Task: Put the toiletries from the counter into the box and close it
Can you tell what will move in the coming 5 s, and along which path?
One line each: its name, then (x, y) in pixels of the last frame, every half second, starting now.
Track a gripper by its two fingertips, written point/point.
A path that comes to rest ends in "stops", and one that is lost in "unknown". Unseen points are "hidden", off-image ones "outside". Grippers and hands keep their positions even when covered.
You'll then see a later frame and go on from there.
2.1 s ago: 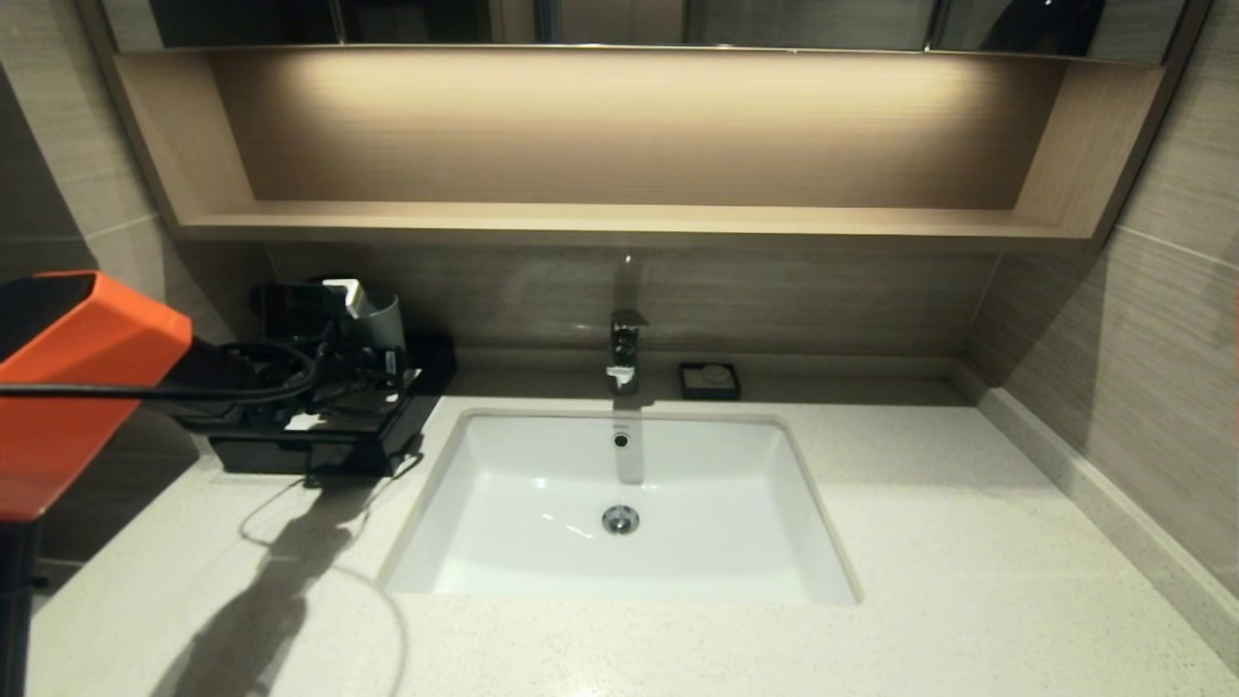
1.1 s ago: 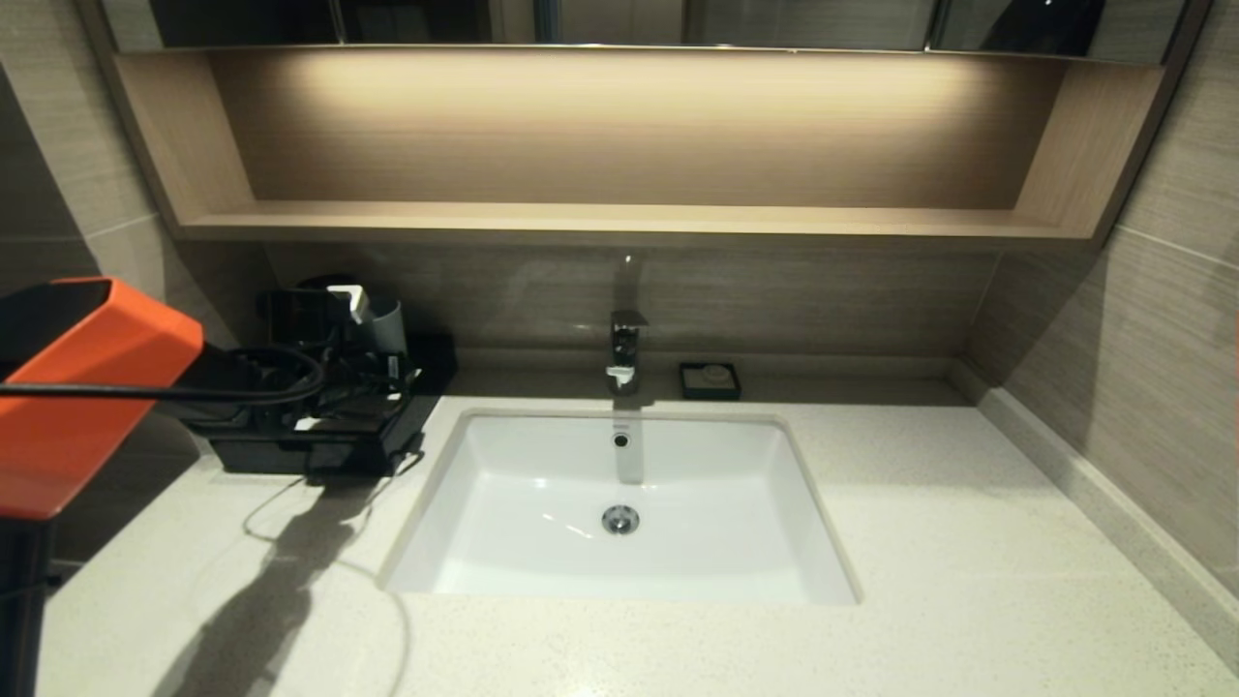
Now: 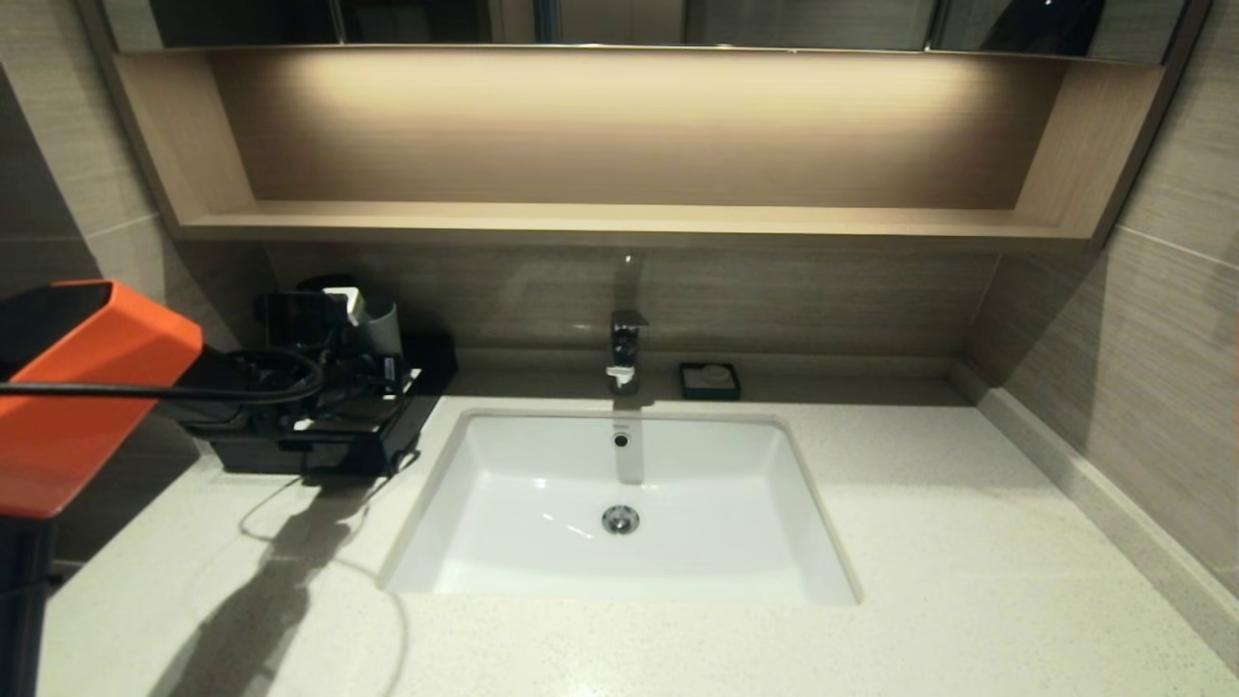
robot's left gripper: (358, 367)/(402, 367) (341, 365)/(404, 364) (328, 369)/(402, 368) (320, 380)/(398, 378) (323, 391)/(401, 389) (342, 393)/(382, 392) (362, 392)/(364, 392) (365, 384)/(367, 384) (371, 380)/(373, 380) (376, 376)/(378, 376) (382, 369)/(384, 369)

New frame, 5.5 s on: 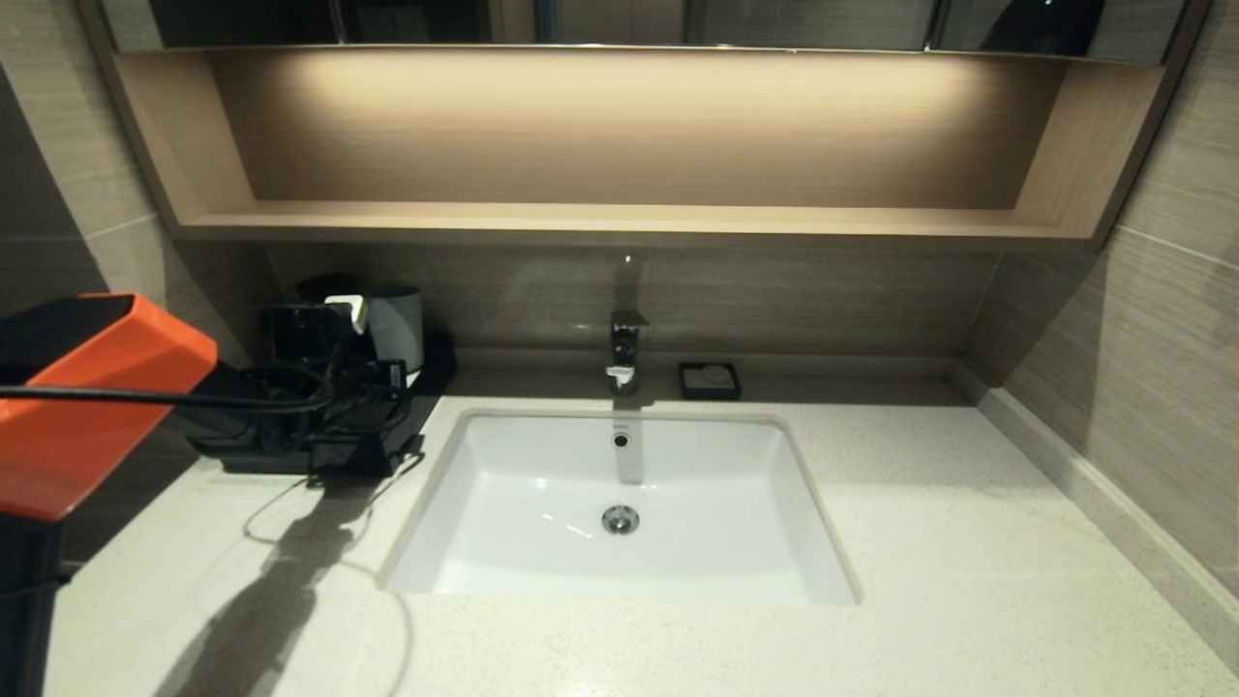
robot's left gripper: (385, 370)/(387, 370) (386, 375)/(388, 375) (382, 369)/(384, 369) (397, 361)/(399, 361) (410, 356)/(412, 356) (413, 358)/(414, 358) (412, 355)/(414, 355) (413, 354)/(415, 354) (412, 353)/(414, 353) (406, 364)/(408, 364) (395, 365)/(397, 365)

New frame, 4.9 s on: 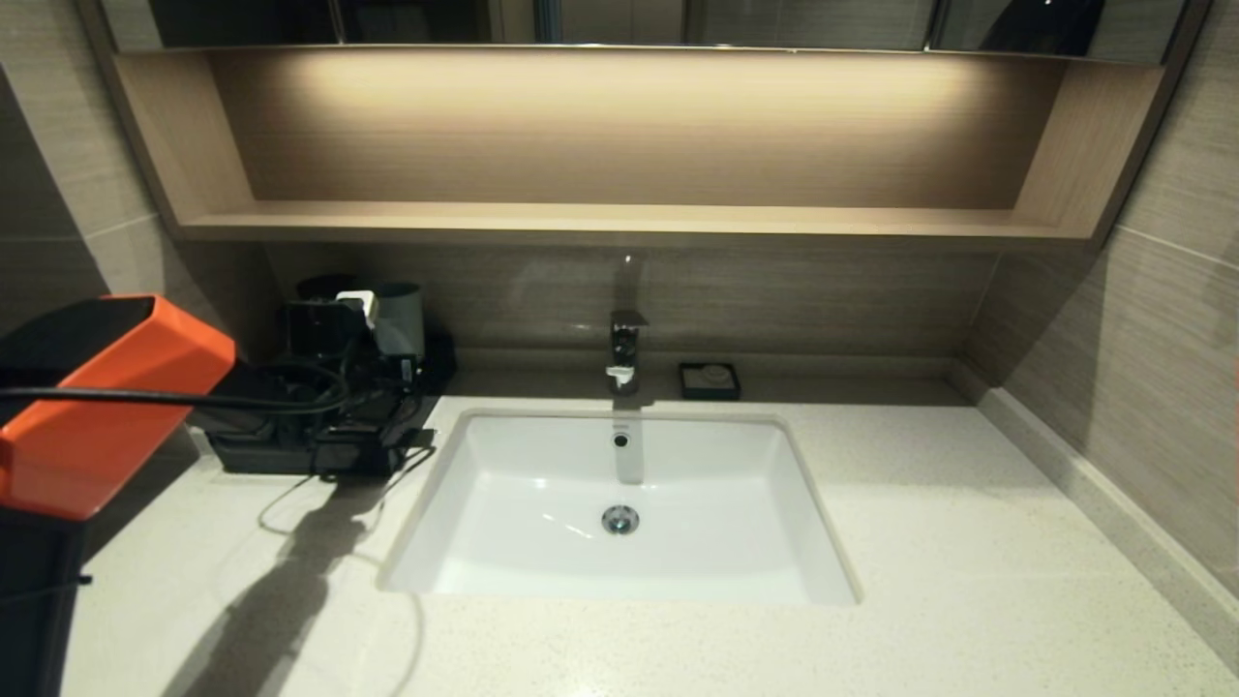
robot's left gripper: (397, 364)/(398, 364) (393, 362)/(395, 362) (396, 359)/(398, 358) (397, 358)/(399, 358) (395, 358)/(397, 358) (380, 364)/(382, 364) (365, 352)/(367, 352) (325, 345)/(328, 345) (263, 355)/(266, 355) (160, 384)/(164, 384) (40, 436)/(44, 435)

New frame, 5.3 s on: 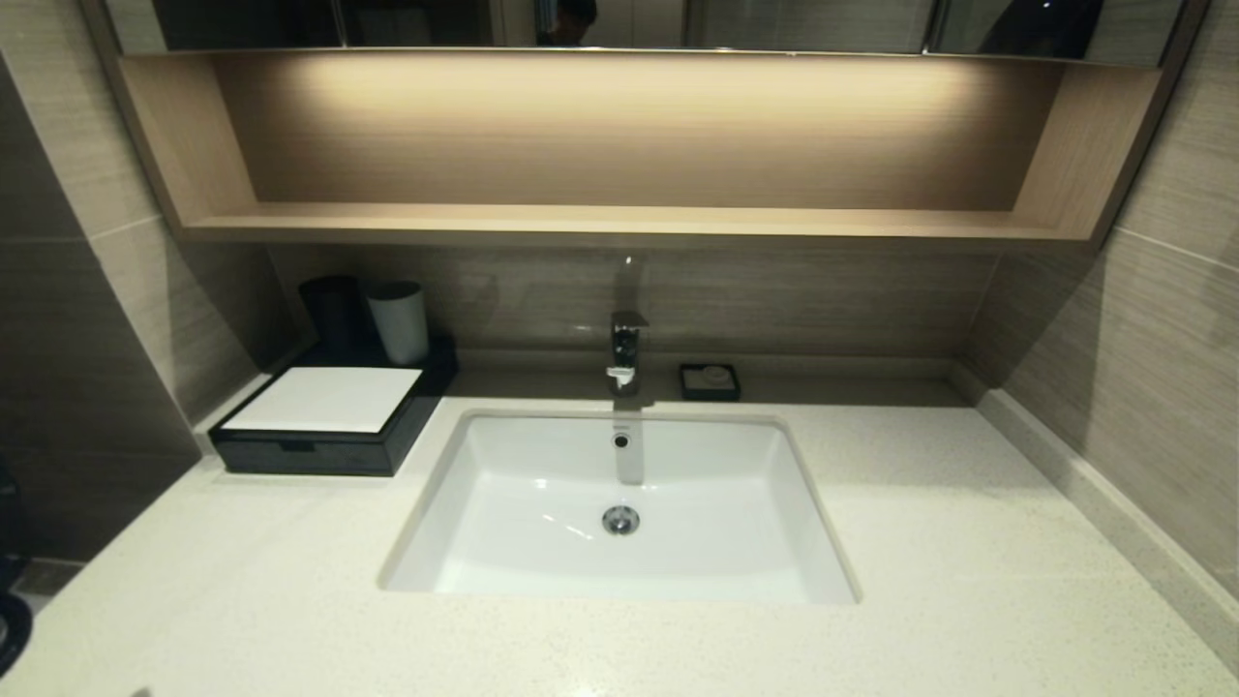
robot's left gripper: outside (14, 586)/(18, 586) (25, 654)/(29, 655) outside outside outside outside outside outside outside outside

